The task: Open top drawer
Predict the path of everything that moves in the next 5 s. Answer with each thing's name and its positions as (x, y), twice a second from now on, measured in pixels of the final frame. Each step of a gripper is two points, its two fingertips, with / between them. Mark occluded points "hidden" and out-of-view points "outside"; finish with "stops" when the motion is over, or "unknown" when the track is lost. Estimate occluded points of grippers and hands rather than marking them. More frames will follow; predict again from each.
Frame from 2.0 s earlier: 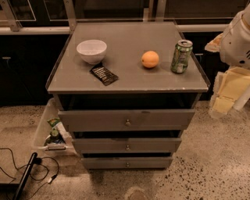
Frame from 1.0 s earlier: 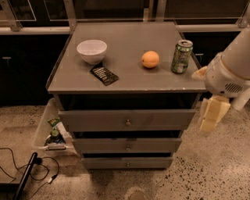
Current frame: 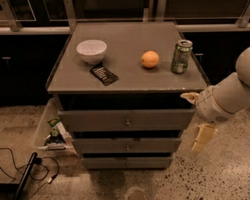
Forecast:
robot gripper: (181, 95)/(195, 152) (179, 97)/(192, 152) (173, 102)/(184, 153) (168, 101)/(175, 149) (161, 98)/(169, 143) (157, 99)/(165, 143) (157, 101)/(164, 144) (155, 105)/(159, 135) (155, 107)/(157, 128) (155, 109)/(156, 124) (155, 109)/(156, 124)

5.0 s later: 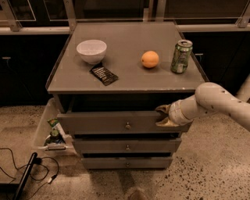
gray top drawer: (127, 116) (127, 116) (127, 117) (127, 117) (127, 120) (127, 121) (127, 123) (127, 123) (127, 124) (127, 125) (127, 126)
robot gripper: (155, 109)/(156, 124) (155, 110)/(156, 124) (157, 110)/(159, 129) (158, 110)/(162, 136) (160, 115)/(162, 132) (161, 117)/(162, 132) (162, 119)/(164, 134) (163, 119)/(165, 139) (164, 119)/(168, 145) (166, 120)/(169, 146) (167, 123)/(170, 145)

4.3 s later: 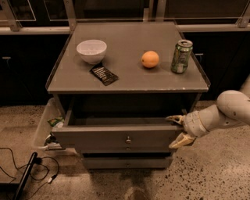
gray top drawer: (127, 125) (127, 126) (127, 127) (127, 128) (127, 128) (127, 129) (127, 129) (126, 131) stops
robot gripper: (166, 118)/(169, 147) (167, 122)/(170, 145) (168, 126)/(170, 144) (169, 128)/(170, 143) (168, 128)/(169, 143) (167, 129)/(171, 149) (169, 124)/(182, 162) (170, 133)/(176, 155) (171, 136)/(174, 153) stops

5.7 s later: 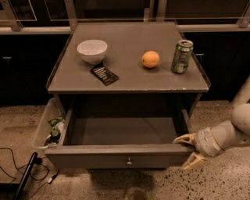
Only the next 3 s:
gray top drawer: (127, 136) (127, 138) (126, 139) (126, 140) stops
robot gripper: (173, 142)/(182, 169) (179, 146)/(184, 169) (181, 144)/(190, 174) (181, 139)/(197, 181) (182, 134)/(204, 189) (182, 121)/(205, 180) (183, 107)/(207, 171)

